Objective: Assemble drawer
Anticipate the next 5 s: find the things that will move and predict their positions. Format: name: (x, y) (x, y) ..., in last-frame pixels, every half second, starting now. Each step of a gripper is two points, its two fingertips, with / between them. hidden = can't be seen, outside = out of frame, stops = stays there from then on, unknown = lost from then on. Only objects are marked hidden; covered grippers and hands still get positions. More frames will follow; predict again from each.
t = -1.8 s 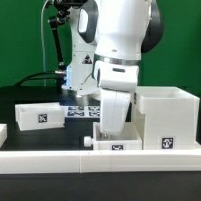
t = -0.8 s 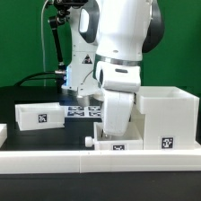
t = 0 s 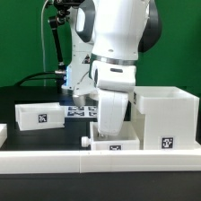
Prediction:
white drawer with knob: (113, 141) (116, 141) (119, 140) stops
white robot gripper: (102, 141)/(101, 139) (105, 141)/(103, 138) (108, 140)/(106, 138) (108, 139)/(106, 135) (106, 138)/(104, 129) (98, 124)/(95, 109) (79, 125)/(75, 109) (71, 137)/(71, 119) (69, 143)/(71, 126) (77, 146)/(78, 129) (78, 148)/(78, 130)

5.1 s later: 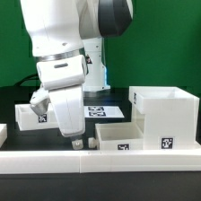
white drawer with knob: (120, 141) (120, 141) (125, 141) (140, 140) (150, 140) (155, 139) stops
white robot gripper: (78, 149)/(78, 131) (91, 148)/(90, 130) (98, 148)/(96, 131) (116, 147)/(110, 130) (127, 147)/(121, 130) (131, 148)/(124, 132) (106, 138)/(104, 123) (74, 123)/(77, 111) (58, 117)/(68, 105) (53, 115)/(69, 104) (44, 107)/(72, 99)

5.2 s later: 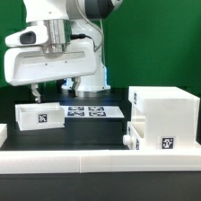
white drawer with knob: (40, 116) (40, 116) (40, 116) (40, 116) (40, 116) (40, 116) (41, 116) (45, 114) (62, 105) (72, 102) (78, 104)
white robot gripper: (39, 103)/(74, 96) (40, 103)/(74, 97) (42, 103)/(74, 98) (43, 106)/(72, 101) (44, 112)/(72, 107) (44, 118)/(71, 114) (51, 118)/(66, 115) (62, 114)/(65, 113) (79, 104)/(82, 103) (85, 99)/(88, 98) (82, 102)/(84, 100)

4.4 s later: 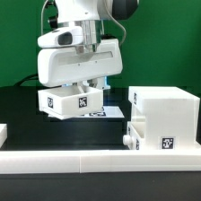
white drawer with knob: (71, 101) (76, 104) (82, 107) (93, 110) (99, 113) (101, 115) (103, 117) (105, 118) (110, 118) (112, 119) (112, 120)
white robot gripper: (86, 99)/(89, 97) (83, 101)/(85, 100) (80, 103)/(81, 102) (85, 106)/(85, 104) (89, 109)/(88, 107) (91, 111)/(90, 110) (93, 113)/(92, 111) (95, 115)/(94, 113) (99, 115)/(98, 113) (101, 116)/(100, 114) (101, 118)/(100, 116)

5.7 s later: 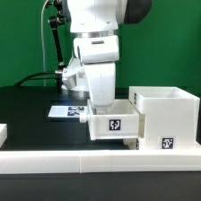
white drawer with knob: (112, 119) (112, 118) (115, 119) (119, 120) (123, 120) stops
white robot gripper: (101, 116)/(100, 114) (101, 115)/(101, 113) (104, 116)/(103, 114) (107, 118)/(106, 115) (111, 117)/(109, 115) (110, 118)/(108, 114) (112, 116)/(106, 107) (107, 107)/(100, 96) (93, 102)/(88, 91) (87, 111)/(84, 100) (89, 127)/(86, 113)

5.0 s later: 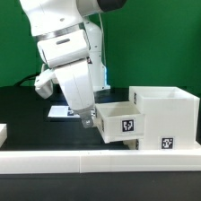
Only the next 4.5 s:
white drawer with knob: (122, 121) (123, 121) (131, 119) (141, 119) (152, 119) (152, 119) (153, 119) (153, 118) stops
white robot gripper: (89, 127)/(86, 113) (93, 129)/(90, 115) (104, 130)/(100, 115) (116, 130)/(110, 115) (128, 129)/(119, 115) (127, 131)/(117, 115) (128, 130)/(118, 116) (129, 129)/(115, 116) (129, 130)/(115, 117) (131, 130)/(116, 117)

